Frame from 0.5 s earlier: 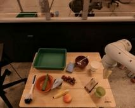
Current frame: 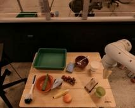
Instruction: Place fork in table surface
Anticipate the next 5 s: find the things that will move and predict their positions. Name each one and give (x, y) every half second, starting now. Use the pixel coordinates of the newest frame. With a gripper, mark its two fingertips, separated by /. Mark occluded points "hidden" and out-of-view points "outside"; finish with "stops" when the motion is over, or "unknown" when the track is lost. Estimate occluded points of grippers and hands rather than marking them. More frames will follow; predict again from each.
robot's right gripper: (104, 78)/(100, 63) (104, 78)/(100, 63) (104, 78)/(100, 63) (100, 78)/(97, 64) (99, 79)/(96, 63) (95, 79)/(93, 64) (90, 79)/(89, 63) (89, 79)/(89, 63) (88, 76)/(88, 61) (94, 69)/(92, 56) (93, 66)/(89, 53)

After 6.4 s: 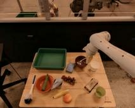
robot's right gripper: (86, 63)/(83, 50) (84, 63)/(80, 50) (83, 63)/(79, 51) (83, 63)/(78, 51) (83, 62)/(78, 50) (90, 62)/(84, 50) (88, 62)/(81, 51) (86, 61)/(79, 52) (85, 62)/(79, 54) (84, 63)/(79, 56) (84, 64)/(79, 57)

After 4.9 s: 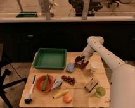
white plastic fork: (83, 60) (83, 60) (82, 61) (81, 61) (80, 61) (79, 62) (78, 64) (77, 68) (77, 71) (78, 73) (79, 74)
robot's right gripper: (84, 64)/(79, 57) (84, 64)/(79, 58) (83, 63)/(80, 59) (82, 61)/(82, 60) (82, 60)/(82, 60) (81, 60)/(80, 59) (79, 63)/(79, 62) (78, 67)/(78, 67) (79, 70)/(78, 69) (80, 71)/(80, 70) (82, 73)/(81, 72)

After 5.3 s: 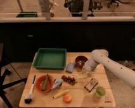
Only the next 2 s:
robot's right gripper: (82, 74)/(82, 73) (82, 75)/(81, 75) (81, 76)/(81, 75) (81, 77)/(80, 76) (81, 78)/(80, 77)

